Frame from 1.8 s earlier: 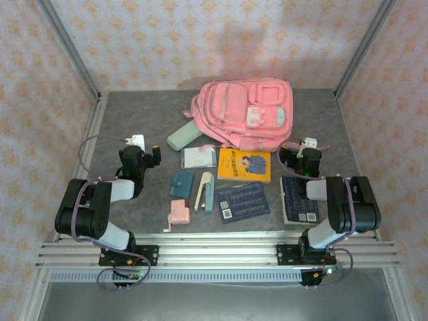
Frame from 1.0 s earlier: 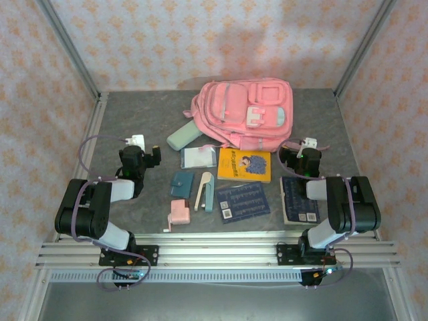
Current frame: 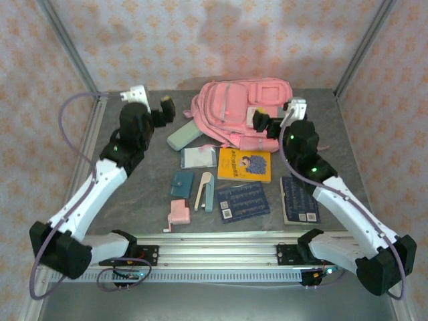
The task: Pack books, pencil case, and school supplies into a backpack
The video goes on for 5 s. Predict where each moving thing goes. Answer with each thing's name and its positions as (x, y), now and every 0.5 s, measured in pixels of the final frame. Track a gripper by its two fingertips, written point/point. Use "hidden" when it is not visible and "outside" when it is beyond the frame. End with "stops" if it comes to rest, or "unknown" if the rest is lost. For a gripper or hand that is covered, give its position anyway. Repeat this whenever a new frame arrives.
pink backpack: (243, 114) (243, 114) (243, 114) (245, 114) (253, 113) (260, 115) (263, 124) (264, 130) stops
robot's left gripper: (142, 105)/(170, 102) (160, 121)/(180, 110) (181, 127)/(196, 120) (193, 104)/(207, 98) (210, 105)/(210, 105) (233, 100)/(233, 100) (238, 136)/(238, 136) (225, 148)/(238, 146) (192, 178)/(203, 178) (193, 190)/(203, 192) (199, 194)/(204, 194)
robot's right gripper: (253, 114)/(280, 107) (263, 127)/(286, 133) (254, 136)/(271, 148) (253, 140)/(269, 150) (255, 145)/(267, 153) (277, 138)/(283, 144) (283, 128)/(298, 137) (264, 140)/(280, 145) (251, 160)/(264, 160) (250, 176)/(261, 176) (247, 179)/(258, 179)

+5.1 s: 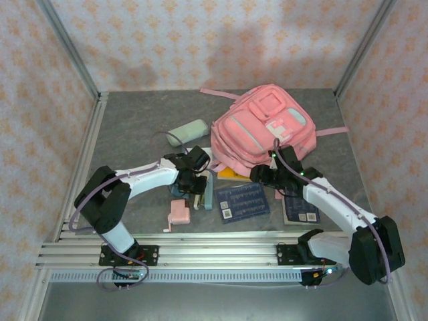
pink backpack: (263, 130) (263, 130) (263, 130) (262, 130) (255, 128) (242, 132) stops
mint green pencil case: (188, 132) (188, 132) (188, 132) (187, 132) (183, 129) (175, 125) stops
yellow book: (244, 165) (244, 165) (244, 165) (242, 165) (234, 162) (227, 162) stops
white notepad in clear sleeve: (199, 158) (199, 158) (199, 158) (198, 157) (190, 155) (183, 152) stops
robot's left gripper: (201, 193)/(203, 193) (204, 188)/(205, 188) (202, 185)/(203, 185) (199, 188)/(202, 188) (193, 173)/(208, 174) (204, 174)/(219, 177) (229, 179)/(242, 183) (238, 173)/(249, 177) (238, 175)/(241, 175) (237, 174)/(242, 175) (234, 174)/(240, 175)
robot's right gripper: (247, 179)/(258, 179) (238, 137)/(255, 134) (229, 144)/(245, 136) (233, 142)/(233, 142) (222, 127)/(222, 127) (212, 116)/(223, 121) (254, 141)/(258, 142) (259, 150)/(261, 151) (261, 153)/(261, 153) (260, 155)/(261, 156) (259, 157)/(260, 157)

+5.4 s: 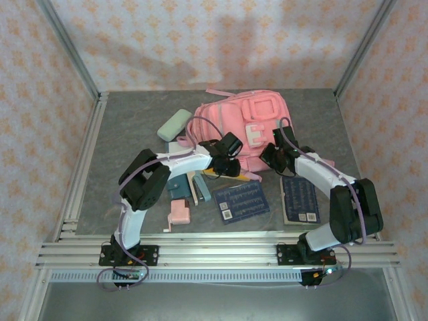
robot's left gripper: (234, 174)/(239, 174) (231, 169)/(236, 170) (230, 172)/(235, 173) (233, 172)/(240, 173) (234, 172)/(240, 174) (233, 173)/(239, 174) (225, 170)/(234, 171) (228, 165)/(237, 165) (233, 171)/(241, 171) (234, 170)/(239, 170) (236, 170)/(237, 170)
robot's right gripper: (258, 159)/(259, 159) (258, 160)/(259, 160) (258, 161)/(259, 161) (256, 165)/(258, 165) (252, 161)/(263, 171) (255, 168)/(263, 180) (256, 166)/(256, 166) (255, 161)/(255, 161) stops

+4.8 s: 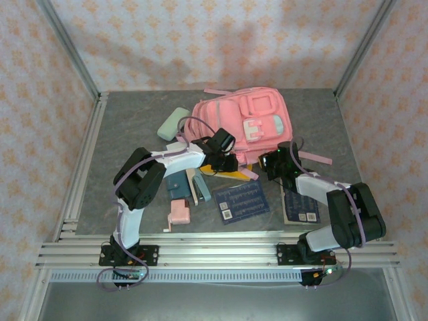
pink backpack: (240, 127) (240, 127) (242, 127) (247, 127) (249, 128) stops
robot's left gripper: (235, 170)/(238, 170) (233, 170)/(233, 170) (224, 166)/(224, 166) (215, 159)/(215, 159) (227, 155)/(227, 155) (228, 160)/(228, 160) (225, 166)/(225, 166) (222, 163)/(222, 163) (221, 165)/(229, 169) (221, 167)/(226, 169) (216, 162)/(216, 162)
robot's right gripper: (254, 161)/(254, 161) (254, 162)/(254, 162) (257, 162)/(257, 162) (268, 157)/(268, 157) (269, 140)/(276, 149) (237, 150)/(243, 164) (233, 160)/(233, 160) (235, 159)/(235, 159) stops

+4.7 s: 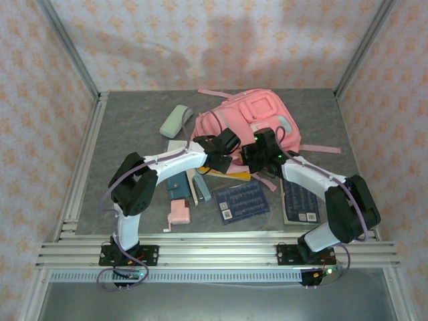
robot's left gripper: (221, 165)/(222, 166) (209, 156)/(209, 156) (215, 148)/(215, 148) (234, 164)/(234, 164) (235, 170)/(235, 170) (236, 170)/(236, 170) (235, 171)/(235, 171) (233, 171)/(233, 171) (229, 172)/(235, 174) (233, 169)/(233, 169) (214, 159)/(214, 159)
robot's right gripper: (235, 159)/(235, 159) (239, 156)/(239, 156) (250, 140)/(250, 140) (262, 139)/(266, 142) (260, 148)/(267, 157) (245, 151)/(252, 164) (245, 159)/(250, 170) (246, 161)/(246, 161) (245, 161)/(245, 161) (246, 160)/(246, 160) (257, 152)/(257, 152)

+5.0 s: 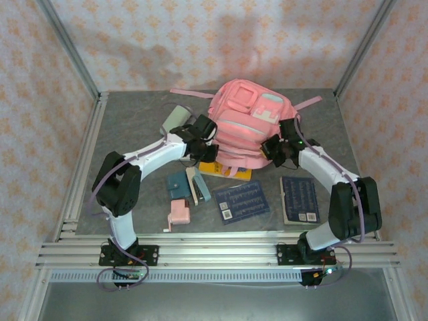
pink backpack: (251, 124) (253, 126) (257, 131) (257, 133) (258, 132) (259, 131) (258, 134) (257, 135) (254, 133) stops
robot's left gripper: (214, 159)/(215, 159) (230, 161)/(230, 161) (242, 171)/(243, 172) (244, 174)/(244, 174) (241, 171)/(241, 171) (222, 151)/(222, 151) (214, 127)/(214, 127) (193, 110)/(204, 107) (198, 130)/(213, 117) (180, 147)/(197, 136) (179, 180)/(198, 172)
robot's right gripper: (257, 152)/(257, 152) (265, 131)/(274, 141) (264, 145)/(271, 156) (244, 155)/(251, 164) (246, 159)/(246, 159) (254, 148)/(254, 148) (256, 144)/(256, 144) (239, 132)/(239, 132) (231, 125)/(231, 125) (231, 126)/(231, 126) (232, 131)/(232, 131)

